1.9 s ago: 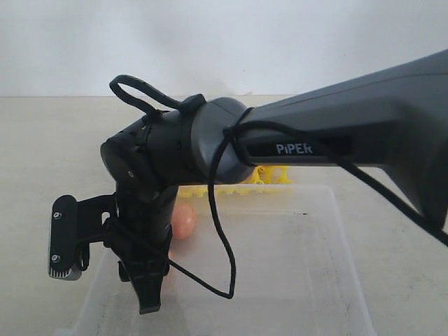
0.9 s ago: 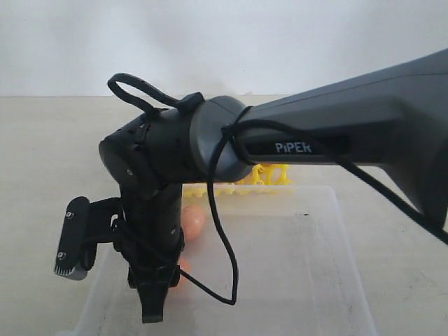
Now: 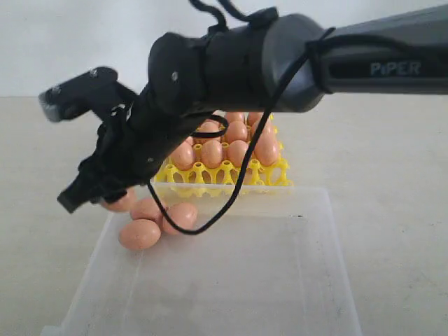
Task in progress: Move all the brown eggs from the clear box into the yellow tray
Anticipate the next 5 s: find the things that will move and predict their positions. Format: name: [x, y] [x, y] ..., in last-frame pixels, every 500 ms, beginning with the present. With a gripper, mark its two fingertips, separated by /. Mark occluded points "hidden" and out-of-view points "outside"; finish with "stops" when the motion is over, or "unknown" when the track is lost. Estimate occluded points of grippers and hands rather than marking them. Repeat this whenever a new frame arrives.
brown egg: [118, 197] [123, 103] [160, 128] [172, 140] [177, 149] [181, 153] [180, 153] [180, 157] [180, 157] [180, 163] [181, 167]
robot's right gripper: [90, 193]/[115, 174] [118, 75]/[150, 72] [171, 104]/[195, 106] [164, 142]/[178, 133] [164, 159]/[178, 146] [167, 149]/[184, 138] [167, 155]/[183, 143] [167, 158]/[183, 145] [167, 159]/[182, 146] [167, 161]/[182, 147] [169, 172]/[183, 156]

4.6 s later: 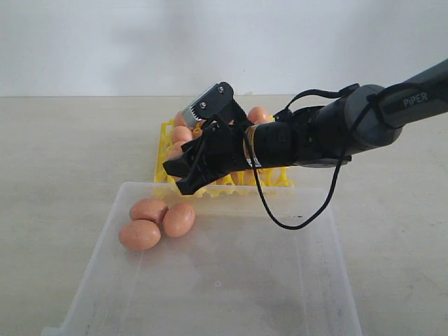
brown egg: [181, 165] [181, 168] [184, 175] [184, 175] [184, 175] hidden [184, 175] stops
robot's right gripper: [168, 167]/[183, 152] [169, 172]/[183, 157] [164, 176]/[187, 153] [171, 145]/[172, 145] [170, 181]/[171, 180] [241, 278]/[242, 277] [132, 248]/[134, 228] [108, 254]/[113, 216] [118, 250]/[120, 219] [123, 257]/[125, 227] [130, 256]/[132, 228]

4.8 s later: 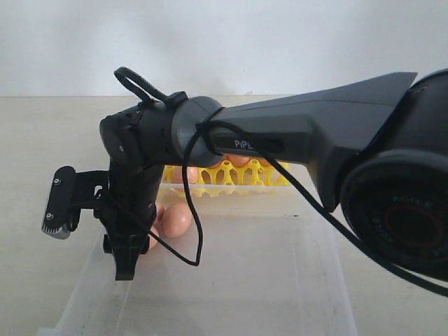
brown egg: [139, 236] [134, 237] [130, 238] [107, 240] [241, 130] hidden hidden hidden [242, 94] [218, 121] [205, 146]
brown egg: [176, 220] [189, 220] [202, 220] [208, 214] stops
robot's right gripper: [124, 260]/[126, 230] [144, 257]/[147, 230] [118, 259]/[130, 232] [66, 242]/[93, 229] [217, 113]/[245, 108] [271, 20]/outside outside outside [249, 23]/[255, 43] [198, 129]/[214, 121] [179, 141]/[195, 133]

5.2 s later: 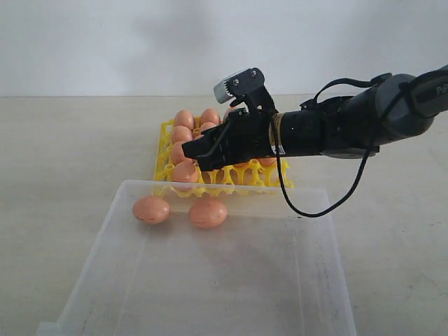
brown egg: [207, 151] [209, 158] [209, 160] [214, 172] [214, 172] hidden [214, 172] hidden hidden hidden hidden
brown egg: [208, 213] [208, 213] [208, 213] [208, 213] [208, 213] [208, 213] [208, 213] hidden hidden [234, 222] [228, 216]
robot's right gripper: [186, 148]/[201, 138] [188, 151]/[203, 140] [187, 153]/[202, 142] [174, 106]/[186, 98] [102, 193]/[108, 180] [250, 124]/[251, 119] [251, 256]/[249, 242] [189, 233]/[187, 196] [195, 241]/[188, 207] [206, 243]/[203, 210] [193, 206]/[202, 172]

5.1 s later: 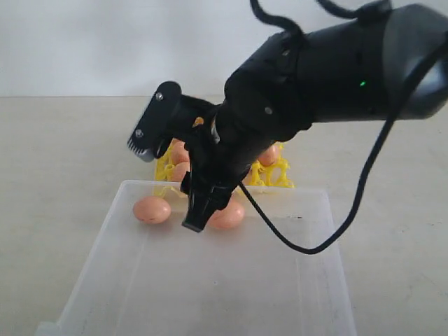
brown egg: [226, 215] hidden hidden [230, 218] [238, 228] [253, 238] [221, 229] [224, 187] [355, 133] hidden hidden
robot's right gripper: [197, 197]/[211, 164] [227, 234]/[230, 199] [206, 230]/[209, 196] [211, 232]/[214, 199] [221, 244]/[227, 212] [243, 251]/[250, 224] [197, 244]/[215, 219] [163, 190]/[189, 187] [331, 120]/[355, 116] outside outside

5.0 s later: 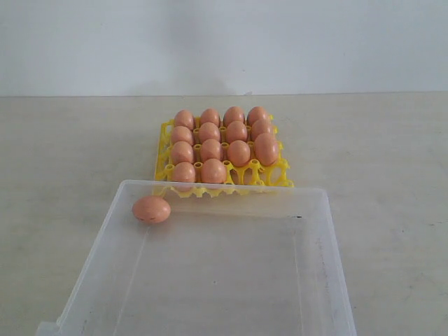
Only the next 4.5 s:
brown egg: hidden hidden hidden hidden hidden hidden [217, 138] [217, 162] [225, 144] [225, 144]
robot's right gripper: outside outside outside outside outside outside [191, 146]/[200, 143] [202, 145]/[215, 140] [207, 135]/[222, 131] [207, 135]/[222, 131]

